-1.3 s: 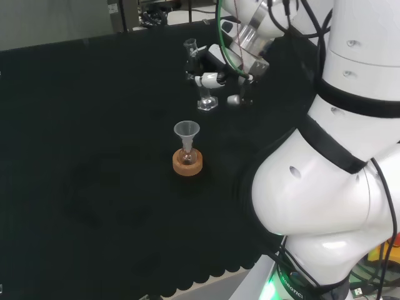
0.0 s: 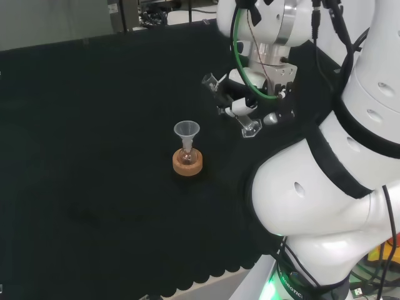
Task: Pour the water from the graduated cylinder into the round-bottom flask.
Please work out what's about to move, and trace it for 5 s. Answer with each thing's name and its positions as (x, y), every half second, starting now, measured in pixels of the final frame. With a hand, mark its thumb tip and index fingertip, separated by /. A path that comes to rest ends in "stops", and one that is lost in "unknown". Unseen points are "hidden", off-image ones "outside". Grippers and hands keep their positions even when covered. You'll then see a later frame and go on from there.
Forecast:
clear graduated cylinder: (230, 104) (232, 115) (232, 122) (230, 122) (232, 122) (231, 121) (230, 120) (229, 119) (228, 117) (225, 113) (228, 100)
white and black robot hand: (220, 111)/(218, 94) (223, 123)/(219, 106) (224, 131)/(218, 113) (223, 133)/(216, 113) (225, 133)/(217, 112) (224, 133)/(216, 112) (224, 133)/(215, 112) (223, 132)/(214, 112) (223, 130)/(213, 112) (220, 125)/(211, 107) (224, 112)/(214, 96)

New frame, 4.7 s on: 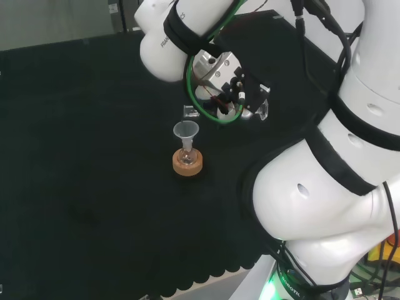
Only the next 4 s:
clear graduated cylinder: (224, 111) (229, 98) (231, 108) (230, 117) (232, 113) (232, 111) (233, 109) (234, 106) (236, 104)
white and black robot hand: (219, 123)/(210, 105) (226, 111)/(215, 94) (228, 121)/(216, 105) (227, 130)/(214, 115) (229, 126)/(216, 111) (230, 124)/(216, 110) (230, 122)/(217, 107) (231, 119)/(219, 104) (232, 117)/(220, 101)

